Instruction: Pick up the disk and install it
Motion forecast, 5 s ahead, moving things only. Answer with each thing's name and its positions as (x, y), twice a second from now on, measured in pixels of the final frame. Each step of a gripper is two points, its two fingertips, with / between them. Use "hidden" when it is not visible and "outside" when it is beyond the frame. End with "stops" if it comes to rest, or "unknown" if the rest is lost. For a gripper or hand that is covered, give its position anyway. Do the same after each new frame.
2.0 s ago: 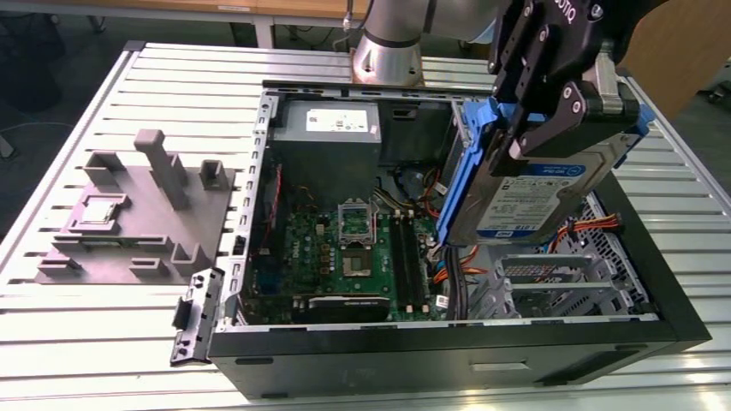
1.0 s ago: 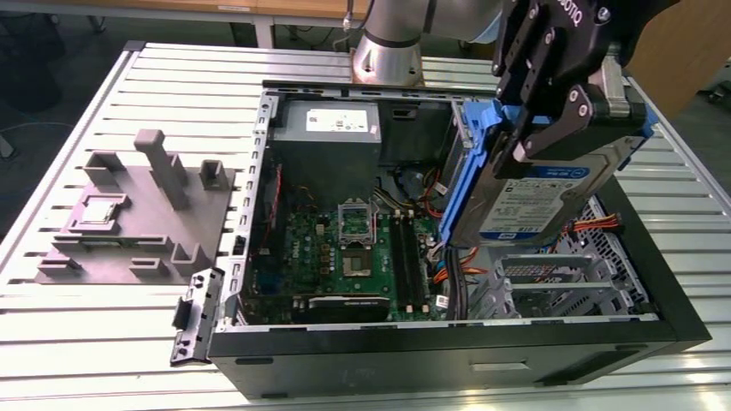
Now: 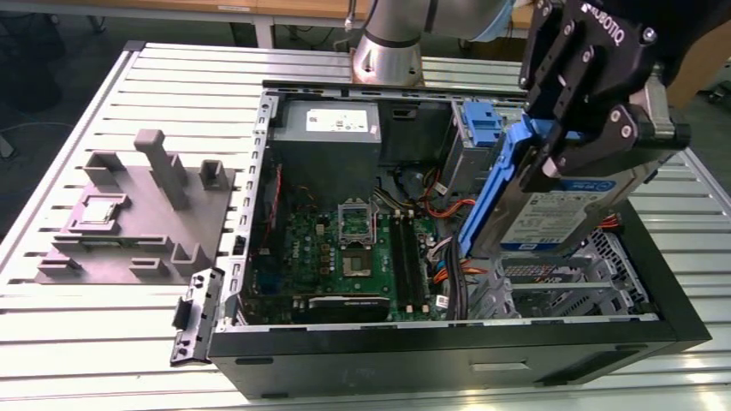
hard disk in blue caddy: (565, 188) (588, 197) (603, 202) (613, 206) (614, 210) (614, 214) (612, 219) (609, 223) (598, 234) (574, 255) (549, 276)
gripper: (522, 155)/(533, 182) (536, 164)/(548, 192) (559, 168)/(572, 196) (573, 173)/(587, 201) (576, 178)/(589, 206) (576, 183)/(589, 210) (576, 189)/(589, 216) (574, 194)/(587, 222) stops

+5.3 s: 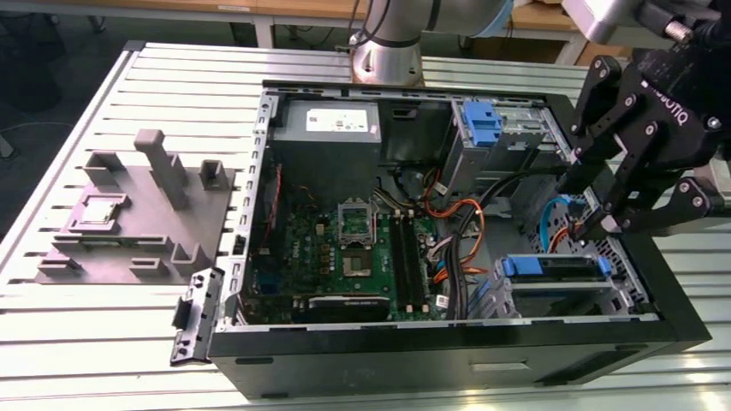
gripper: (571, 195)/(587, 230) (570, 192)/(589, 233) (570, 192)/(588, 233) (572, 202)/(583, 225) (577, 212)/(578, 215) (577, 213)/(577, 213) (577, 213)/(577, 214) (574, 217)/(574, 217) (568, 224)/(569, 224) (563, 229)/(563, 229) (557, 232)/(557, 232)

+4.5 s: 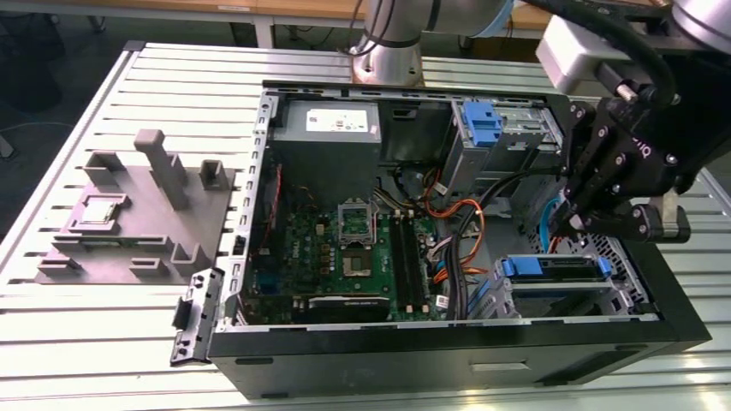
gripper: (563, 229)/(563, 229) (557, 232)/(557, 232) (552, 238)/(553, 238) (550, 241)/(550, 241) (550, 241)/(550, 241) (550, 241)/(550, 241) (552, 241)/(552, 241) (565, 241)/(565, 242) (579, 241)/(579, 241) stops

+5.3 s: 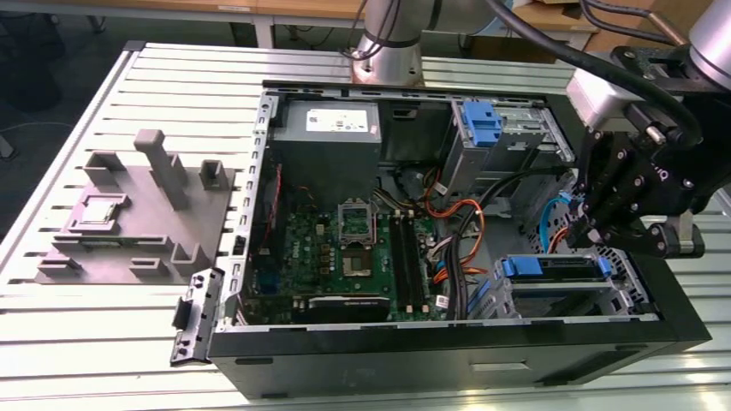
gripper: (579, 241)/(579, 241) (578, 241)/(579, 242) (585, 241)/(585, 241) (593, 240)/(593, 240) (600, 238)/(600, 239) (603, 236)/(603, 236) (607, 233)/(607, 233) (608, 230)/(608, 230) stops

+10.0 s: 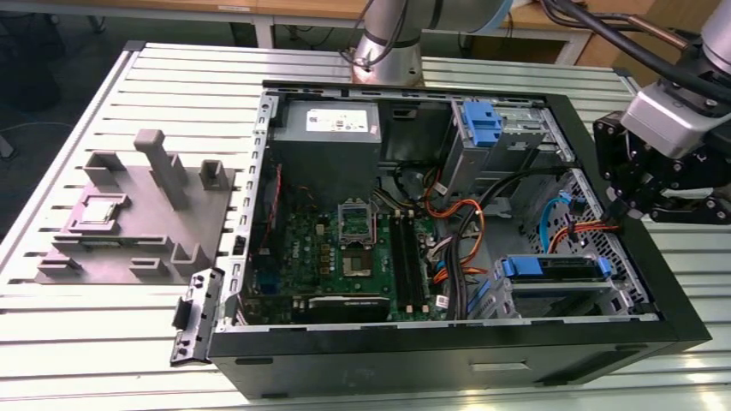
gripper: (614, 219)/(614, 219) (612, 215)/(612, 215) (613, 216)/(613, 216) (615, 216)/(616, 217) (620, 219)/(620, 220) (620, 220)/(620, 220) (619, 218)/(620, 218) (621, 216)/(621, 216) (620, 217)/(621, 217) (620, 220)/(628, 223) (619, 222)/(635, 227)

